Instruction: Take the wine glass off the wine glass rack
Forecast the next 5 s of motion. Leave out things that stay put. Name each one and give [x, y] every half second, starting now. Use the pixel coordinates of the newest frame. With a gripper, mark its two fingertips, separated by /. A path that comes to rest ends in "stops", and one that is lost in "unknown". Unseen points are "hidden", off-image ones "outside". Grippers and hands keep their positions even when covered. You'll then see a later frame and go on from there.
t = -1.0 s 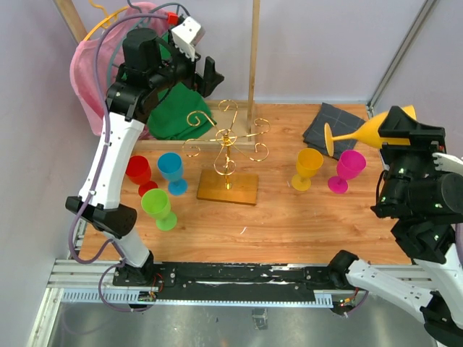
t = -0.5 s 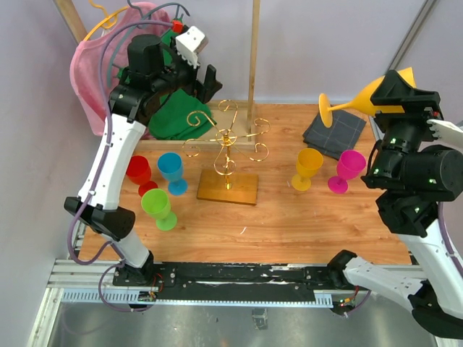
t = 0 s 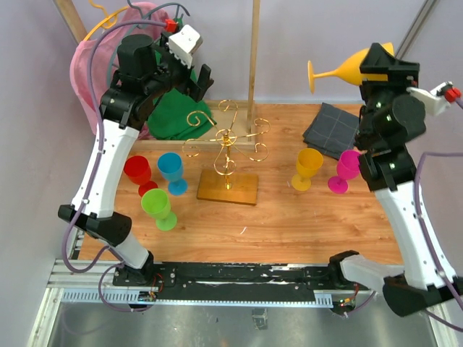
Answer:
yellow plastic wine glass: [352, 68] [329, 60] [326, 63] [310, 78] [298, 101] [290, 106] hidden hidden [275, 113] [274, 114] [272, 117]
robot's left gripper: [189, 59]/[213, 80] [188, 64]/[212, 84] [190, 72]/[213, 91] [192, 82]/[214, 101] [193, 84]/[215, 102] [197, 88]/[217, 106] stops
robot's right gripper: [376, 45]/[379, 67] [345, 30]/[366, 42] [319, 44]/[342, 46] [303, 61]/[324, 61] [295, 85]/[313, 86] [283, 91]/[301, 91] [278, 92]/[296, 91] [270, 91]/[288, 91] [269, 96]/[287, 97] [264, 102]/[281, 102] [266, 103]/[283, 105]

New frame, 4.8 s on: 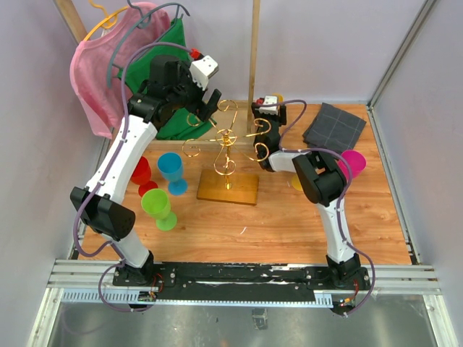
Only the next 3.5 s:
yellow plastic wine glass: [272, 116] [273, 120] [274, 123] [275, 125] [275, 126] [276, 127] hidden hidden
robot's right gripper: [266, 102]/[283, 103] [267, 109]/[284, 111] [267, 111]/[285, 113] [265, 111]/[287, 114] [265, 115]/[288, 118] [267, 110]/[291, 114] [270, 102]/[296, 106] [275, 101]/[300, 105]

